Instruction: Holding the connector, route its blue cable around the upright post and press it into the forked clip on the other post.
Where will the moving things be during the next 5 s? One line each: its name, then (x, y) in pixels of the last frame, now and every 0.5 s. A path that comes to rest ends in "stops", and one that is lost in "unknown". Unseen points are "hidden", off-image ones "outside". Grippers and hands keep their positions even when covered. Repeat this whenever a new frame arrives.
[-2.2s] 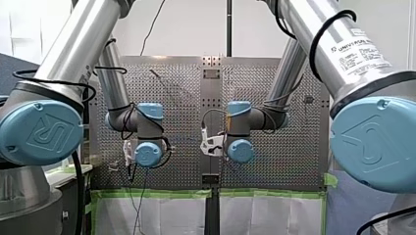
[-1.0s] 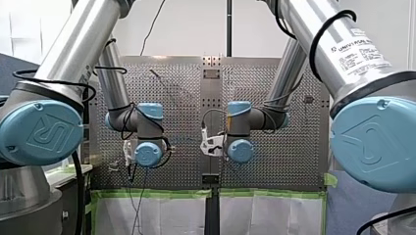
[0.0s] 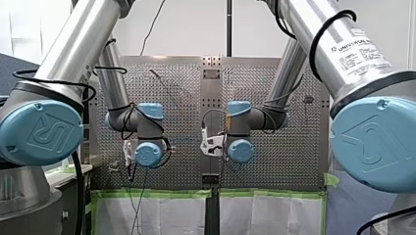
blue cable: (150, 167) (150, 167) (150, 167) (150, 167) (150, 167) (150, 167) (150, 167) (150, 167) (150, 167) (153, 164) (154, 157)
robot's left gripper: (163, 143) (163, 143) (163, 143) (163, 143) (163, 143) (163, 143) (164, 144) (164, 144) (164, 144) (167, 144) (167, 130)
robot's right gripper: (223, 138) (223, 138) (223, 138) (223, 138) (223, 138) (223, 138) (223, 139) (223, 140) (223, 140) (229, 137) (236, 118)

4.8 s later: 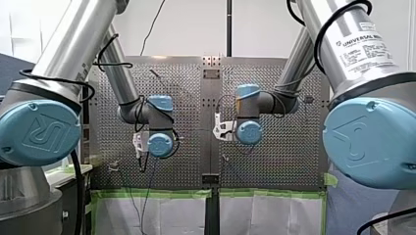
blue cable: (156, 162) (151, 149) (145, 140) (137, 132) (125, 123) (116, 117) (116, 116) (116, 117) (117, 119) (120, 122) (122, 123)
robot's left gripper: (170, 135) (163, 120) (158, 100) (152, 76) (143, 49) (138, 45) (134, 55) (128, 62) (133, 75) (136, 83) (141, 87)
robot's right gripper: (237, 128) (231, 100) (223, 91) (218, 80) (211, 73) (204, 69) (198, 63) (196, 64) (197, 74) (198, 87) (198, 98)

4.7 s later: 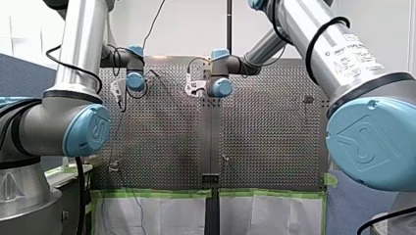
blue cable: (121, 123) (123, 123) (126, 123) (130, 123) (141, 123) (153, 123) (161, 125) (164, 128) stops
robot's left gripper: (139, 86) (141, 87) (144, 93) (147, 95) stops
robot's right gripper: (198, 90) (199, 109) (202, 122) (207, 135) (210, 156) (216, 176) (228, 198) (240, 218) (245, 220) (245, 205) (249, 189)

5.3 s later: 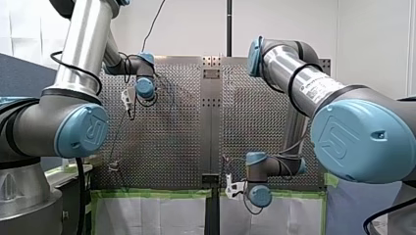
robot's left gripper: (149, 96) (150, 97) (150, 98) (144, 97) (135, 95) (132, 67) (141, 57) (149, 56) (149, 52) (147, 53) (144, 54)
robot's right gripper: (246, 185) (246, 181) (252, 175) (256, 176) (254, 176) stops

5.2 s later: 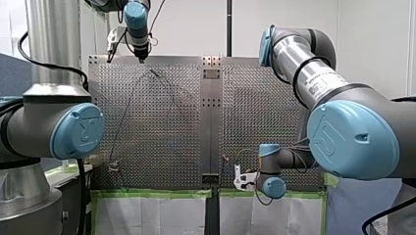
robot's left gripper: (142, 57) (142, 57) (158, 56) (173, 69) (180, 83) (172, 89) (173, 82) (170, 81) (169, 88) (171, 96) (170, 111)

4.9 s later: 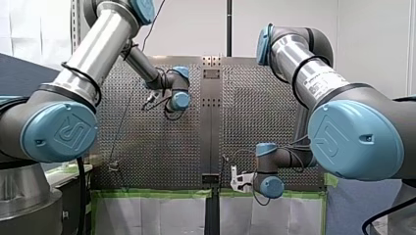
robot's left gripper: (170, 107) (167, 114) (166, 119) (168, 132) (168, 142) (176, 159) (185, 161) (193, 165) (201, 167) (203, 168) (203, 174)

